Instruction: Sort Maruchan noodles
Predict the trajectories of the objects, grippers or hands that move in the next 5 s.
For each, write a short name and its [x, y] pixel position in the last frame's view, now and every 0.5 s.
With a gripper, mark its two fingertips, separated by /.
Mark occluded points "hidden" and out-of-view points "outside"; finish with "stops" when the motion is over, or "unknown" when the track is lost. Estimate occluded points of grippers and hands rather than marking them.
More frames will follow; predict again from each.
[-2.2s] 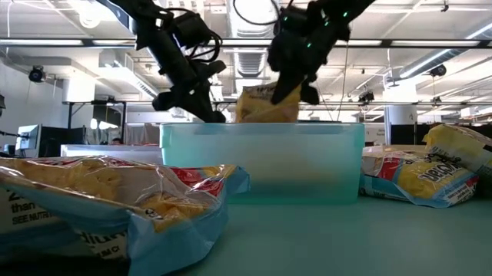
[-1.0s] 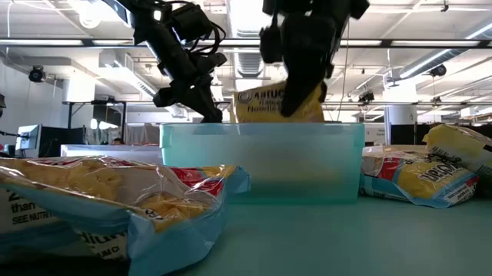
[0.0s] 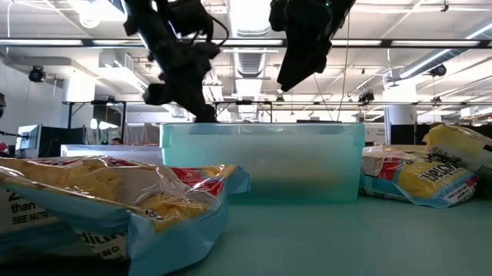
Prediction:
red noodle packet: hidden hidden hidden hidden hidden hidden hidden hidden [100, 178] [107, 178] [115, 177]
robot's left gripper: [202, 116]/[205, 114] [100, 101]/[103, 99] outside outside outside outside [66, 132]/[58, 134] [60, 90]/[67, 87] [20, 163]/[29, 163] [72, 166]/[71, 169] [70, 141]/[74, 141]
robot's right gripper: [280, 84]/[283, 91] [266, 80]/[271, 87] [261, 74]/[270, 85] [259, 67]/[268, 80] [259, 66]/[268, 80] [259, 66]/[268, 79] [260, 69]/[267, 80] [260, 73]/[267, 83] [261, 74]/[267, 83] [261, 74]/[267, 83] [243, 60]/[253, 74]

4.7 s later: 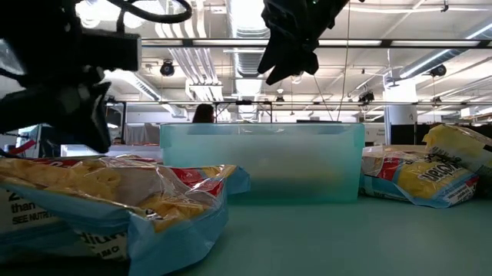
red noodle packet: [111, 178] [117, 176] [123, 175] [129, 173] [134, 169] [134, 169] [134, 169] [134, 168] [136, 167] [138, 165] [139, 164]
robot's left gripper: [106, 148]/[104, 151] [68, 146]/[73, 146] [72, 190]/[78, 188] [93, 195]/[99, 194] [74, 199]/[80, 198] [73, 201]/[78, 200] [67, 202]/[72, 201] [64, 207]/[70, 205] stops
robot's right gripper: [260, 73]/[267, 84] [218, 53]/[228, 71] [200, 76]/[211, 94] [200, 81]/[211, 99] [176, 97]/[190, 116] [158, 129]/[174, 140] [138, 144]/[154, 155] [141, 126]/[155, 139] [150, 140]/[163, 156] [140, 144]/[153, 161] [140, 154]/[151, 166]

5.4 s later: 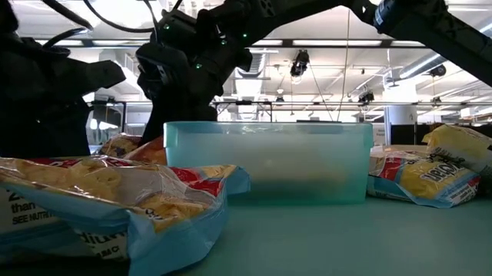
red noodle packet: [140, 164] [141, 142] [141, 121] [142, 99] [125, 136] [121, 143] stops
robot's left gripper: [72, 193]/[77, 191] [85, 145]/[91, 141] [72, 126]/[79, 123] [76, 129]/[83, 126] [83, 130]/[90, 128] [74, 123]/[81, 120] outside outside outside outside outside
robot's right gripper: [145, 155]/[148, 159] [156, 129]/[156, 129] [170, 91]/[170, 91] [158, 86]/[158, 86] [158, 119]/[160, 119] [180, 87]/[185, 92] [222, 33]/[223, 41] [267, 21]/[270, 31] [271, 26]/[274, 35] [277, 23]/[278, 32] [307, 25]/[306, 33]

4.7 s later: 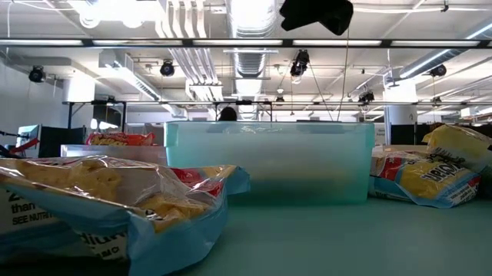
teal plastic bin: [269, 163] [269, 163] [269, 163] [269, 163] [269, 163] [269, 163] [269, 163] [269, 163] [269, 163] [278, 163] [280, 163]
blue beef ramen packet: [106, 215] [106, 215] [106, 216] [106, 217] [106, 217] [106, 217] [106, 216] [106, 215] [241, 206] [275, 203] [275, 203]
red-orange chicken noodle packet: hidden hidden hidden [32, 180] [32, 180] [32, 180] [26, 181] [17, 180] [74, 168] [103, 171] [104, 173]
robot's left gripper: outside outside outside [103, 130]/[110, 128] [27, 130]/[23, 131] [12, 166]/outside outside outside [93, 170]/[101, 169] [144, 155]/[151, 154] [151, 101]/[156, 98]
robot's right gripper: [284, 18]/[285, 28] [309, 24]/[308, 32] [310, 24]/[309, 32] [311, 23]/[309, 30] [317, 19]/[315, 27] [317, 19]/[315, 27] [317, 19]/[315, 27] [322, 14]/[319, 23] [332, 5]/[328, 14] outside/[320, 3] [342, 62]/[339, 69]

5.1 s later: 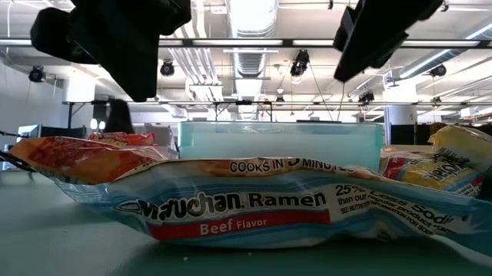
teal plastic bin: [280, 163] [278, 163] [260, 162] [248, 161] [244, 161] stops
robot's left gripper: [145, 100]/[150, 97] [127, 96]/[134, 93] [123, 112]/[130, 109] [117, 142]/[122, 141] [64, 160]/[68, 162] [76, 200]/[82, 200] [103, 164]/[110, 163] [67, 186]/[75, 185] [50, 206]/[58, 205] [65, 229]/[73, 229] [86, 228]/[94, 228]
robot's right gripper: [346, 72]/[342, 79] [349, 153]/[343, 152] [293, 149]/[292, 147] [265, 140]/[266, 139] [265, 103]/[265, 107] [267, 101]/[268, 108] [236, 70]/[244, 92] [219, 73]/[231, 100] [232, 109]/[245, 135] [225, 106]/[239, 129] [224, 128]/[238, 151]

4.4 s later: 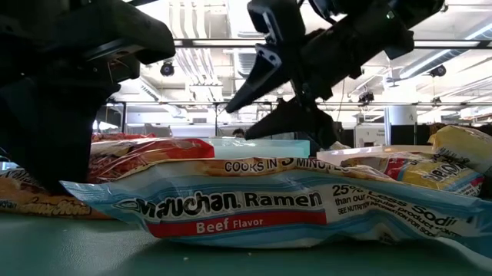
red-orange chicken noodle packet: [98, 179] [101, 177] [105, 175] [101, 171] [98, 166] [92, 161] [92, 161] [91, 163] [86, 163] [88, 153] [90, 142]
robot's left gripper: [58, 225]/[66, 224] [86, 228]/[94, 227] [86, 228]/[94, 228] [78, 230]/[86, 230] [57, 236]/[64, 236] outside outside/[4, 273] [7, 270]/[17, 269] [8, 270]/[18, 269] [26, 185]/[36, 183] outside
robot's right gripper: [229, 113]/[244, 135] [227, 118]/[240, 141] [208, 156]/[225, 180] [154, 141]/[175, 168] [157, 122]/[176, 150] [160, 104]/[176, 136] [156, 104]/[172, 137] [144, 116]/[162, 150] [137, 122]/[150, 146] [142, 130]/[150, 144] [141, 115]/[149, 130]

